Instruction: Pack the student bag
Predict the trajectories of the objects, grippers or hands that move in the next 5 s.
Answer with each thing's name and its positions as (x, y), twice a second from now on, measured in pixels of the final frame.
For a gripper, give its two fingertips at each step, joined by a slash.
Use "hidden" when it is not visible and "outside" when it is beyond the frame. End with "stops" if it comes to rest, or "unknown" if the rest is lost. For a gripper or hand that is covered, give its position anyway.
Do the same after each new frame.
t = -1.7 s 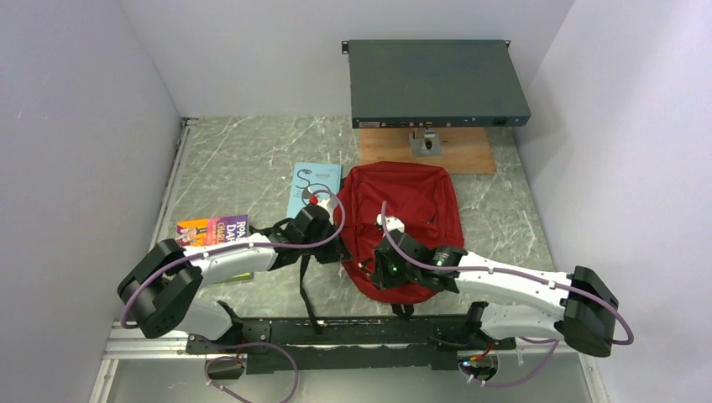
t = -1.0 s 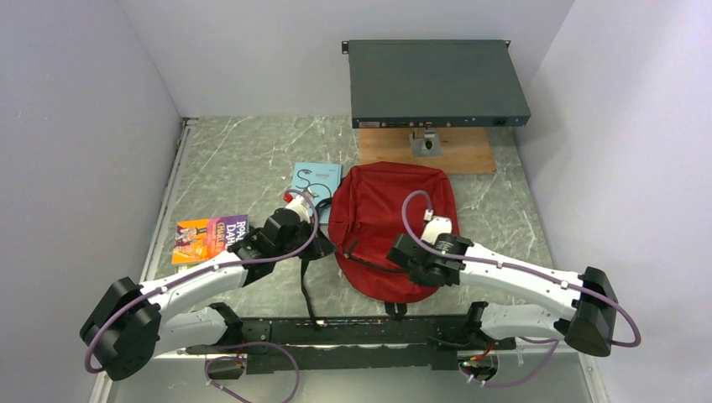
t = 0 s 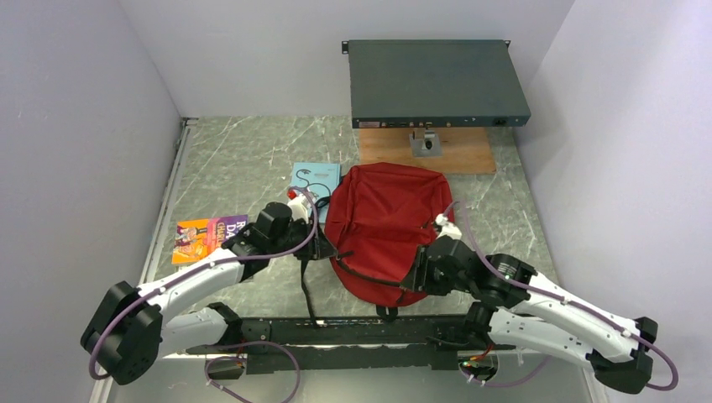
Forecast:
red backpack: (390, 233) (390, 233) (390, 233) (391, 233) (392, 233) (389, 234) (387, 236) (385, 237) (384, 237) (377, 236) (374, 236)
robot's left gripper: (330, 251)/(337, 251) (322, 253)/(336, 257) (333, 257)/(351, 277) (362, 251)/(376, 280) (371, 262)/(373, 265) (366, 268)/(366, 268) (351, 263)/(351, 263) (343, 254)/(343, 254) (333, 254)/(333, 254) (319, 244)/(319, 244) (322, 248)/(322, 248)
robot's right gripper: (402, 283)/(415, 285) (391, 298)/(405, 300) (401, 290)/(401, 290) (405, 289)/(405, 289) (407, 289)/(408, 289) (424, 306)/(424, 306) (423, 273)/(423, 273) (421, 283)/(421, 283) (411, 288)/(411, 288) (437, 286)/(437, 286) (395, 253)/(418, 258)

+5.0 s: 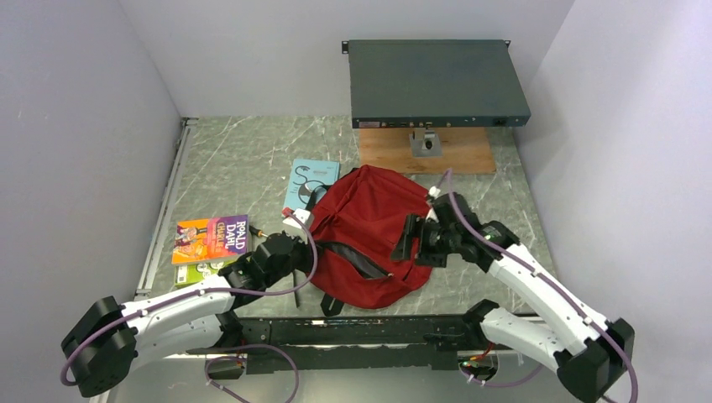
robot's left gripper: (322, 248)/(322, 248) (315, 252)/(330, 259) (334, 275)/(348, 301) (349, 272)/(362, 298) (363, 271)/(377, 304) (369, 278)/(373, 290) (361, 286)/(361, 286) (379, 291)/(385, 313) (348, 250)/(359, 276) (295, 248)/(320, 249) (336, 252)/(341, 252)
robot's right gripper: (391, 257)/(414, 262) (377, 279)/(389, 282) (381, 285)/(381, 285) (391, 296)/(391, 296) (389, 296)/(389, 296) (388, 294)/(388, 294) (416, 292)/(416, 292) (418, 265)/(432, 268) (368, 263)/(390, 251) (345, 288)/(365, 267) (364, 296)/(365, 295)

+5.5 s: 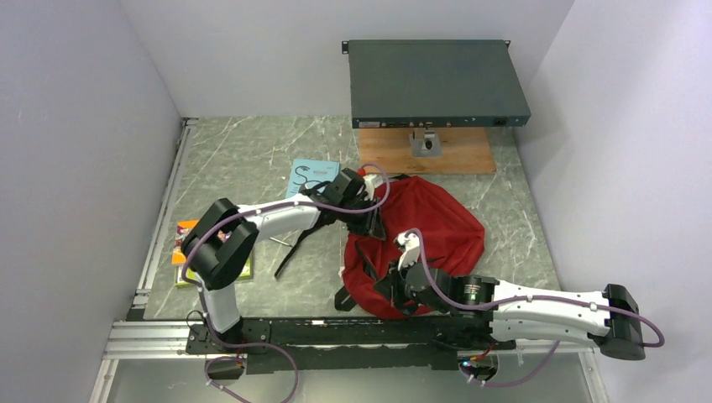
red backpack: (411, 245) (422, 240) stops
orange and purple Roald Dahl book: (211, 239) (211, 239) (211, 239) (211, 239) (211, 239) (211, 239) (225, 240) (250, 242) (297, 234) (346, 228) (345, 235)
robot's left gripper: (379, 237)/(385, 238) (347, 210)/(369, 215) (266, 226)/(298, 227) (195, 228)/(228, 213) (199, 226)/(230, 210) (210, 221)/(242, 212) (226, 233)/(255, 228) (232, 234)/(260, 230) (257, 233)/(278, 228) (294, 235)/(300, 237) (317, 236)/(317, 244)
robot's right gripper: (374, 285)/(375, 285) (402, 260)/(402, 260) (388, 252)/(408, 246) (310, 239)/(336, 229) (248, 231)/(270, 230) (236, 214)/(251, 215) (238, 222)/(243, 223) (252, 217)/(254, 218) (323, 210)/(325, 211) (381, 200)/(382, 201) (380, 200)/(380, 201)

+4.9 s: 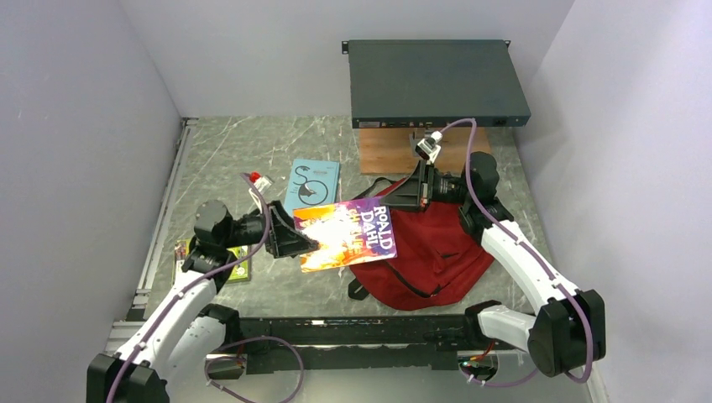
red backpack: (424, 240) (424, 240) (424, 240) (423, 241) (421, 241) (420, 243) (417, 241) (417, 239) (413, 241) stops
orange and purple Roald Dahl book: (345, 235) (344, 236) (296, 225) (285, 233) (306, 238) (327, 234) (351, 247) (378, 251) (375, 237) (389, 234) (407, 234)
robot's left gripper: (316, 236)/(317, 245) (319, 241)/(319, 241) (274, 221)/(276, 220) (270, 242)/(273, 241) (287, 245)/(289, 245) (316, 245)/(317, 244) (331, 245)/(333, 245) (363, 257)/(365, 256) (354, 240)/(355, 239) (376, 238)/(378, 236) (404, 241)/(405, 240)
robot's right gripper: (380, 201)/(380, 202) (379, 203)/(380, 205) (372, 249)/(396, 241) (381, 252)/(392, 244) (395, 231)/(396, 231) (410, 213)/(410, 213) (405, 204)/(405, 204) (400, 205)/(400, 205) (406, 209)/(407, 209) stops

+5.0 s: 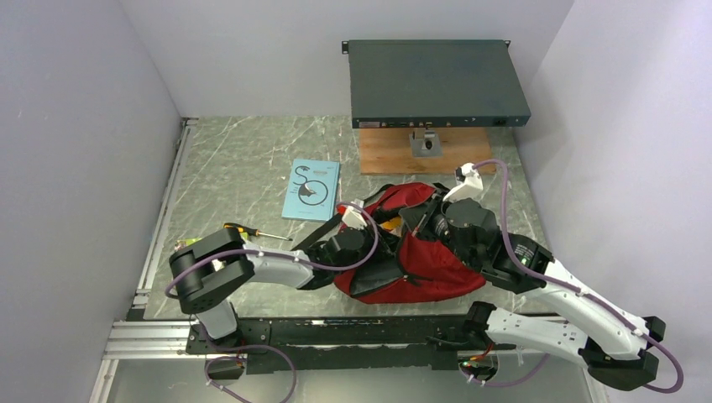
orange and purple Roald Dahl book: (408, 234) (420, 238) (427, 244) hidden (432, 247) (433, 247) (432, 247) (419, 248) hidden hidden hidden
robot's left gripper: (406, 242)/(408, 241) (412, 244)/(414, 243) (406, 255)/(408, 254) (418, 248)/(420, 247) (405, 251)/(422, 243) (405, 250)/(406, 249) (386, 252)/(410, 247) (369, 247)/(394, 250) (373, 239)/(391, 252) (292, 215)/(319, 224) (268, 218)/(297, 215)
robot's right gripper: (403, 210)/(403, 210) (413, 201)/(414, 201) (407, 205)/(408, 205) (402, 207)/(403, 207) (411, 207)/(411, 207) (412, 210)/(412, 210) (416, 208)/(417, 208) (420, 210)/(420, 210) (396, 227)/(397, 227) (375, 279)/(387, 275) (345, 223)/(369, 219)

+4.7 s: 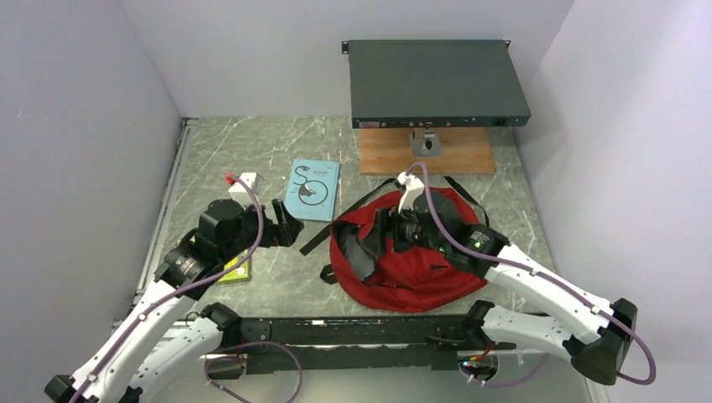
light blue book: (310, 189) (310, 189) (310, 189) (312, 189) (313, 189) (319, 189) (335, 196) (352, 204) (358, 207) stops
robot's left gripper: (272, 221)/(301, 223) (269, 211)/(294, 202) (274, 188)/(296, 179) (280, 202)/(297, 195) (288, 205)/(302, 198) (290, 202)/(299, 197) (304, 202)/(311, 198) (325, 216)/(332, 211) (334, 232)/(341, 227) stops
robot's right gripper: (362, 242)/(385, 234) (330, 214)/(353, 218) (325, 205)/(345, 214) (328, 199)/(344, 208) (323, 200)/(338, 210) (323, 204)/(335, 212) (331, 210)/(342, 220) (353, 224)/(367, 234) (379, 201)/(395, 213) (371, 182)/(388, 191) (370, 184)/(385, 194)

